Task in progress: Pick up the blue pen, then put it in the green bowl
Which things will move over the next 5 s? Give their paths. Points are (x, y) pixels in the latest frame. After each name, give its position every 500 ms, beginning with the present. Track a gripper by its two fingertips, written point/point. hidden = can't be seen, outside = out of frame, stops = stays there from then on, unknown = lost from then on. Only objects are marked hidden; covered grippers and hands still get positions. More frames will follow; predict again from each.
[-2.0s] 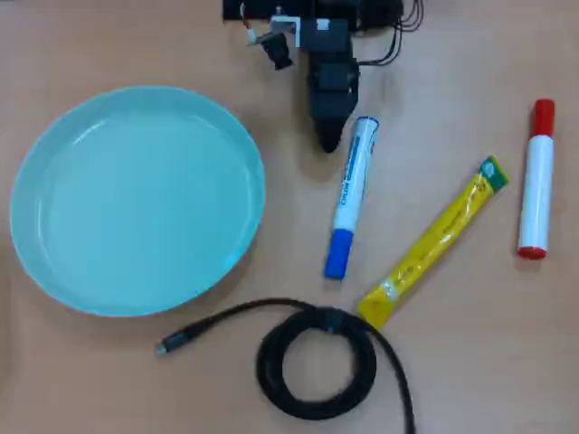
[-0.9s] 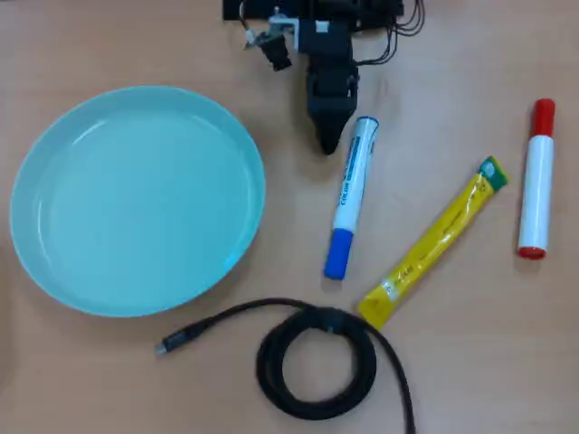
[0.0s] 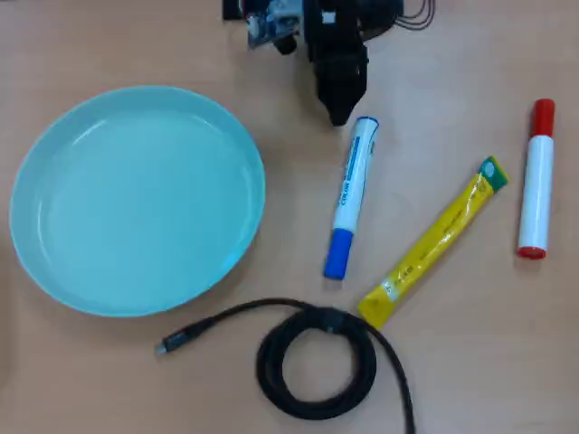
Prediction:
blue-capped white marker: (351, 198) (351, 198) (351, 198) (351, 198) (351, 198) (351, 198) (351, 198) (351, 198) (351, 198) (357, 193) (371, 181)
gripper: (337, 126)/(335, 112) (355, 116)/(348, 102) (374, 105)/(362, 96) (400, 94)/(379, 90) (402, 120)/(376, 115) (384, 149)/(360, 146) (391, 160)/(358, 156) (411, 182)/(350, 171) (398, 192)/(340, 179) (355, 180)/(339, 176) (362, 183)/(347, 175)

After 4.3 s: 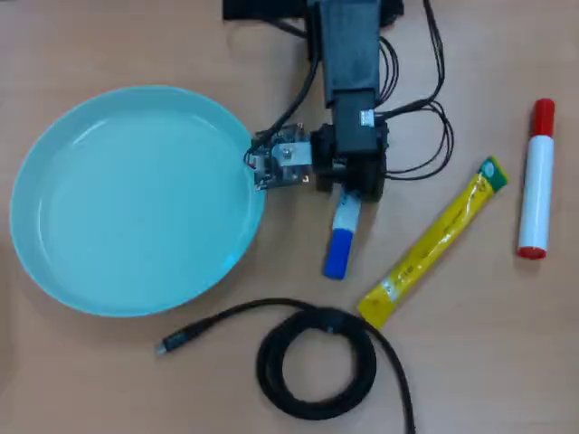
blue-capped white marker: (351, 198) (366, 186) (380, 174) (396, 154) (404, 111) (346, 109) (231, 124) (173, 157) (157, 169) (161, 170) (157, 184)
gripper: (368, 185)/(339, 178) (358, 182)/(342, 176) (387, 176)/(370, 169) (416, 156)/(399, 146) (437, 113)/(420, 104) (387, 131)/(375, 120) (245, 143)/(247, 134) (168, 183)/(178, 174) (149, 192)/(162, 183) (157, 190)/(170, 180) (157, 189)/(170, 180)

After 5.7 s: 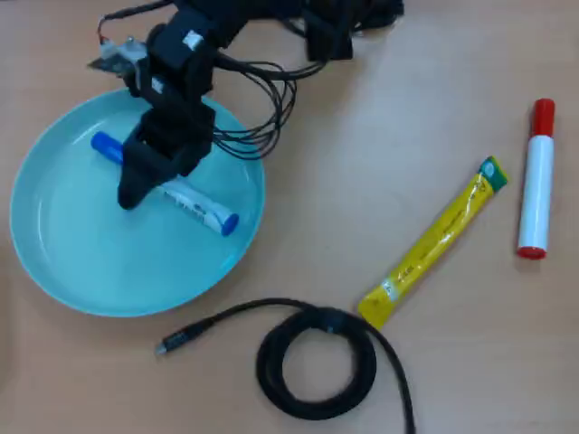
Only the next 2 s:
gripper: (128, 212)/(178, 173) (218, 256)/(243, 209) (303, 173)/(311, 136) (327, 163)/(327, 128) (324, 151)/(325, 130)

